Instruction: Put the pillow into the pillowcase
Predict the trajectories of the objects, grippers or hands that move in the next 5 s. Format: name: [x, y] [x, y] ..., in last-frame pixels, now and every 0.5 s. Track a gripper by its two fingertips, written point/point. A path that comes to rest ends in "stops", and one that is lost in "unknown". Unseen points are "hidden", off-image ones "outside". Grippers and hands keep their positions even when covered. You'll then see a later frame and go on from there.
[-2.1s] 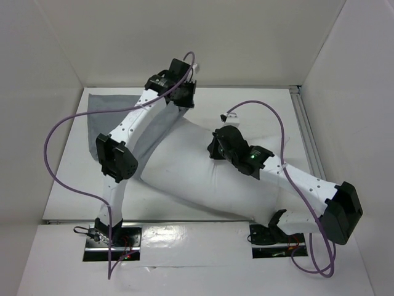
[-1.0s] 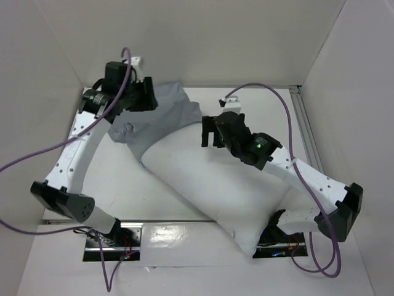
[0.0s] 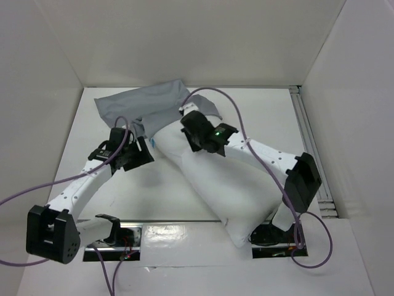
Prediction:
white pillow: [223, 173] [229, 168] [231, 167] [231, 167] [231, 167] [231, 165] [232, 161] [233, 160] [233, 160] [233, 160] [234, 155]
robot's left gripper: [139, 165]/[153, 159] [146, 143]/[156, 140] [146, 133]/[156, 130] [151, 127]/[162, 125] [161, 128]/[162, 127] [159, 125]/[159, 125] [158, 122]/[158, 122] [156, 117]/[170, 116] [157, 114]/[163, 114] [163, 113]/[163, 113] [188, 115]/[188, 115]
robot's right gripper: [194, 142]/[194, 142] [203, 137]/[203, 137] [205, 135]/[205, 135] [205, 135]/[205, 135] [206, 135]/[206, 135] [207, 133]/[207, 133] [207, 125]/[207, 125] [207, 125]/[207, 125] [207, 126]/[207, 126] [207, 126]/[207, 126] [209, 111]/[209, 111]

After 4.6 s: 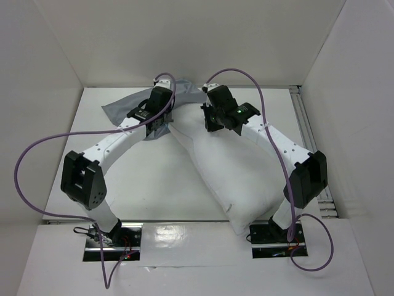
white pillow: [233, 160] [235, 153] [231, 148] [224, 156] [222, 163] [217, 163] [211, 157] [204, 148] [210, 142] [216, 136] [218, 135]
grey pillowcase: [153, 107] [147, 114] [151, 115] [147, 124] [141, 131] [138, 131] [141, 145] [148, 165] [155, 137] [163, 109] [165, 100]
robot's left gripper: [166, 115]/[166, 115] [189, 123]/[189, 123] [198, 114]/[198, 114] [177, 165]/[185, 165] [167, 119]/[184, 119] [172, 133]/[173, 133] [203, 132]/[203, 132] [216, 136]/[216, 136] [221, 118]/[221, 118] [183, 117]/[199, 119] [157, 142]/[173, 143]
robot's right gripper: [207, 126]/[207, 126] [208, 113]/[208, 113] [208, 110]/[208, 110] [189, 146]/[191, 145] [225, 124]/[247, 128] [270, 152]/[286, 167] [242, 151]/[242, 151] [239, 134]/[239, 134] [240, 152]/[240, 152] [257, 119]/[276, 131] [251, 126]/[271, 136]

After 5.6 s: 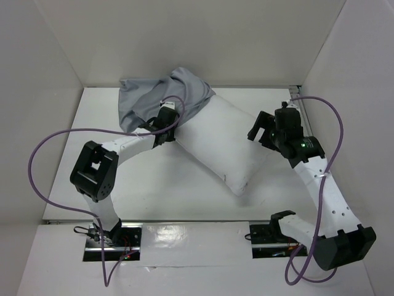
white pillow: [217, 135] [214, 134] [211, 120] [197, 115] [192, 155] [191, 145] [201, 128] [204, 125] [204, 125] [203, 125] [185, 105]
grey pillowcase: [164, 100] [166, 100] [168, 97] [160, 96] [147, 161] [123, 127] [127, 110] [129, 107] [128, 107] [128, 107] [132, 98]
robot's left gripper: [166, 135]/[169, 135] [170, 132]/[170, 132] [214, 125]/[214, 125] [207, 116]/[207, 116] [210, 136]/[210, 136] [193, 112]/[207, 112] [153, 80]/[174, 79] [153, 122]/[171, 124] [141, 122]/[158, 123] [142, 124]/[142, 124] [205, 98]/[205, 98]
robot's right gripper: [250, 134]/[270, 142] [236, 166]/[245, 169] [226, 141]/[226, 141] [231, 139]/[231, 139] [241, 147]/[241, 147] [233, 136]/[237, 139] [250, 102]/[262, 115] [262, 118]/[279, 129] [250, 136]/[267, 144] [237, 143]/[251, 151] [224, 113]/[224, 113]

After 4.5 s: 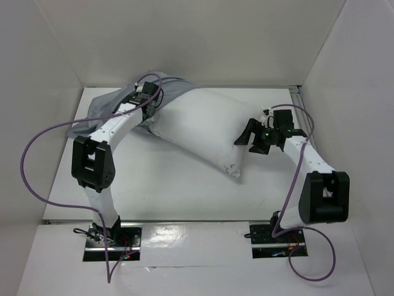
white pillow: [203, 125] [185, 106] [187, 122] [186, 133] [186, 139] [189, 137] [200, 129] [213, 128] [215, 128] [219, 124] [220, 114]
grey pillowcase: [128, 107] [134, 98] [149, 100] [154, 106] [156, 110] [163, 107] [185, 99] [194, 103] [195, 104] [195, 103] [191, 94]
robot's left gripper: [142, 124]/[142, 124] [210, 96]/[210, 96] [206, 142]/[209, 143] [189, 106]/[206, 111] [193, 115]/[205, 121] [210, 120]/[210, 120] [225, 118]/[225, 118] [185, 128]/[198, 130] [173, 156]/[187, 161] [180, 144]/[195, 149] [184, 133]/[200, 139]
robot's right gripper: [235, 143]/[248, 150] [224, 110]/[224, 110] [208, 169]/[208, 169] [220, 162]/[237, 168] [226, 161]/[236, 174] [218, 151]/[218, 151] [218, 134]/[218, 134] [249, 125]/[265, 135] [231, 154]/[246, 164] [216, 170]/[216, 170] [227, 137]/[227, 137]

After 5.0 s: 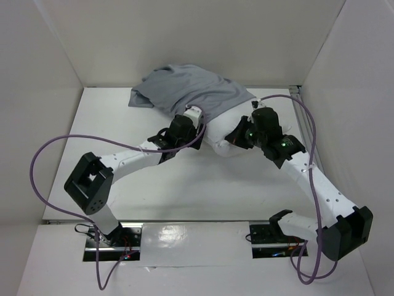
white pillow: [220, 114] [220, 114] [211, 111] [196, 117] [195, 151] [183, 150] [176, 146] [170, 142] [176, 139] [165, 158] [154, 157]
grey pillowcase: [191, 94] [191, 94] [185, 92] [167, 106] [160, 148] [152, 132] [143, 125] [142, 122] [154, 132] [143, 163] [142, 162]
robot's left gripper: [185, 132]/[200, 138] [193, 128]/[193, 128] [207, 133]/[207, 133] [223, 109]/[223, 109] [216, 94]/[216, 94] [189, 103]/[207, 106] [153, 143]/[173, 147] [156, 145]/[156, 145] [234, 124]/[234, 124] [229, 150]/[236, 152] [149, 152]/[166, 152]
robot's right gripper: [227, 138]/[227, 138] [229, 138]/[229, 138] [222, 133]/[222, 133] [227, 121]/[227, 121] [235, 130]/[235, 130] [240, 130]/[254, 143] [237, 143]/[253, 151] [206, 167]/[218, 170] [213, 120]/[213, 121] [210, 150]/[211, 151] [224, 153]/[238, 157]

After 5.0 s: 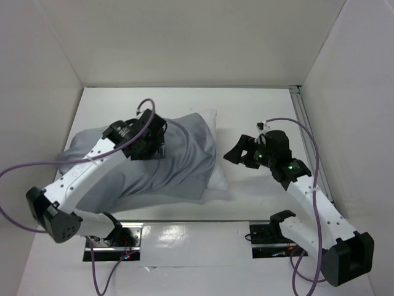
white pillow: [154, 157] [155, 155] [216, 131] [218, 130] [218, 130] [209, 134] [192, 141] [179, 146] [176, 146] [173, 147] [172, 147]
grey pillowcase: [142, 162] [144, 158] [202, 122] [204, 120] [204, 120] [199, 122] [189, 126] [180, 128] [179, 129] stops
robot's left gripper: [144, 157]/[161, 156] [163, 157]/[163, 157] [200, 137]/[209, 140] [170, 181]/[185, 187] [192, 177]/[208, 182] [207, 170]/[213, 172] [175, 155]/[175, 155] [130, 163]/[130, 163] [123, 171]/[123, 171] [116, 166]/[116, 166] [116, 161]/[116, 161]
robot's right gripper: [224, 156]/[237, 160] [212, 181]/[212, 181] [223, 169]/[223, 169] [220, 170]/[236, 174] [237, 158]/[255, 165] [242, 157]/[260, 166] [240, 159]/[259, 166] [236, 172]/[249, 175] [213, 184]/[213, 184] [207, 186]/[217, 182] [203, 190]/[211, 185]

